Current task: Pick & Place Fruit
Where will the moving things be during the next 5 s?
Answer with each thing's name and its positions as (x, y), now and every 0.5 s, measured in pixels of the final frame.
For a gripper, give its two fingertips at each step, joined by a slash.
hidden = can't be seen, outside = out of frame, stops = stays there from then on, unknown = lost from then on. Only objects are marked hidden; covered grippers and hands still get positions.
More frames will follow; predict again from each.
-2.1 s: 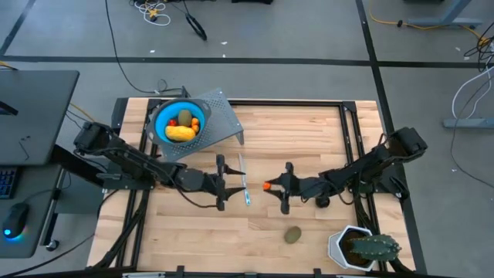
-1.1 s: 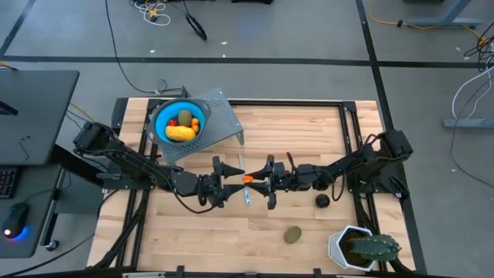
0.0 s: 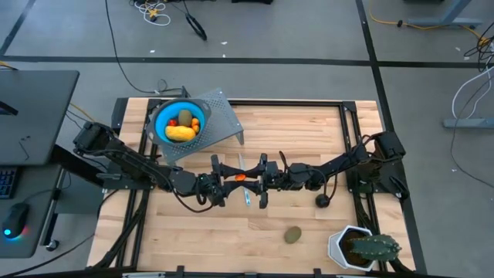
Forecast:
small orange fruit: (240, 178) (240, 178) (241, 178) (240, 174) (216, 141) (195, 131) stops
robot's left gripper: (244, 172)/(245, 182) (245, 175)/(245, 183) (245, 177)/(245, 184) (243, 171)/(244, 179) (224, 139)/(227, 147) (191, 117)/(198, 123) (205, 124)/(211, 136) (234, 155)/(236, 167) (236, 159)/(238, 171) stops
robot's right gripper: (237, 182)/(237, 175) (237, 182)/(237, 175) (237, 183)/(237, 174) (244, 177)/(246, 167) (259, 185)/(260, 174) (260, 187)/(262, 176) (268, 188)/(269, 178) (284, 220)/(281, 209) (286, 235)/(281, 220) (294, 245)/(288, 231) (295, 242)/(289, 228)

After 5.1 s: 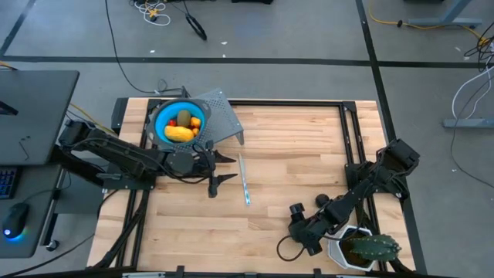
brown kiwi: (293, 235) (294, 232) (282, 214) (263, 193) (249, 187) (243, 187) (239, 185) (237, 184) (237, 183) (237, 183) (234, 187)
robot's left gripper: (236, 161)/(237, 174) (236, 162)/(237, 174) (237, 167)/(237, 181) (238, 181)/(235, 190) (243, 186)/(238, 200) (245, 184)/(240, 199) (244, 180)/(240, 194) (243, 178)/(241, 191) (243, 179)/(241, 190) (242, 179)/(240, 193) (238, 180)/(238, 195)
robot's right gripper: (295, 241)/(289, 227) (297, 238)/(292, 226) (281, 224)/(279, 211) (255, 195)/(256, 183) (244, 197)/(243, 186) (233, 192)/(232, 180) (231, 191)/(231, 179) (231, 191)/(231, 179) (231, 190)/(231, 178) (231, 188)/(230, 173) (239, 185)/(239, 170)

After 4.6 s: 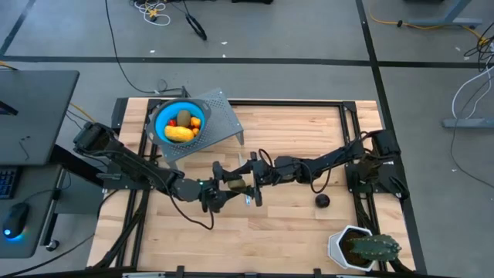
brown kiwi: (237, 183) (234, 188) (226, 175) (199, 134) (190, 120) stops
robot's left gripper: (242, 180)/(240, 194) (238, 179)/(239, 197) (231, 166)/(233, 185) (196, 112)/(207, 125) (183, 106)/(200, 118) (207, 118)/(215, 135) (229, 145)/(233, 164) (234, 146)/(239, 166) stops
robot's right gripper: (231, 187)/(230, 172) (242, 186)/(242, 170) (254, 180)/(254, 164) (254, 180)/(254, 164) (255, 181)/(255, 165) (261, 183)/(261, 168) (300, 205)/(298, 191) (318, 207)/(318, 192) (323, 206)/(324, 187) (323, 208)/(326, 189) (321, 207)/(323, 193)

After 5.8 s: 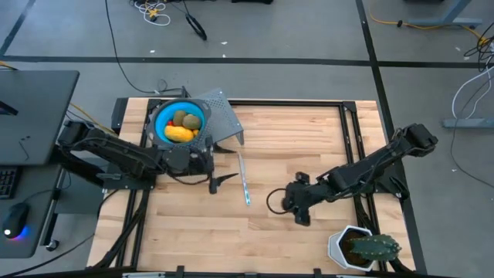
dark round fruit: (289, 204) (270, 194) (251, 184) (236, 176) (236, 175) (235, 175) (235, 175) (233, 169) (209, 152) (184, 136) (167, 123)
robot's left gripper: (236, 153)/(238, 174) (236, 171)/(234, 189) (237, 173)/(237, 188) (237, 170)/(237, 185) (237, 167)/(237, 182) (238, 169)/(238, 180) (237, 170)/(237, 182) (234, 162)/(237, 178) (215, 129)/(223, 142) (174, 109)/(187, 118) (172, 110)/(189, 122)
robot's right gripper: (288, 210)/(289, 196) (255, 187)/(257, 172) (239, 185)/(241, 169) (234, 182)/(234, 167) (234, 183)/(234, 168) (234, 183)/(234, 168) (233, 180)/(235, 164) (244, 166)/(248, 148) (249, 168)/(252, 150) stops

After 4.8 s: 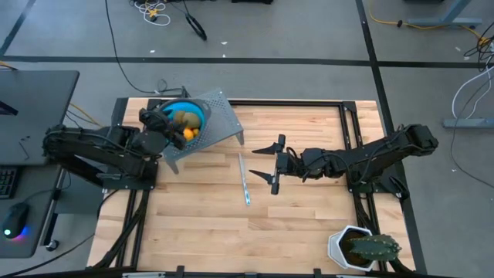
knife with light blue handle: (245, 180) (245, 180) (245, 180) (245, 180) (245, 180) (245, 180) (245, 180) (247, 179) (255, 178) stops
robot's left gripper: (173, 110)/(188, 121) (194, 119)/(204, 133) (219, 134)/(225, 150) (230, 157)/(229, 173) (223, 171)/(219, 184) (206, 179)/(202, 190) (206, 180)/(202, 191) (206, 180)/(203, 190) stops
robot's right gripper: (249, 170)/(252, 152) (250, 172)/(253, 154) (252, 188)/(254, 172) (242, 193)/(246, 177) (239, 197)/(244, 182) (241, 197)/(248, 184) (243, 190)/(251, 178) (246, 190)/(254, 178) (258, 189)/(263, 176) (265, 192)/(268, 179) (268, 186)/(269, 176)

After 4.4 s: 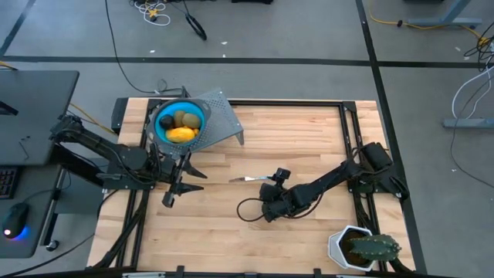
robot's right gripper: (263, 189)/(268, 176) (269, 187)/(270, 176) (264, 178)/(264, 168) (269, 180)/(269, 171) (273, 181)/(274, 173) (272, 183)/(273, 175) (269, 185)/(271, 177) stops

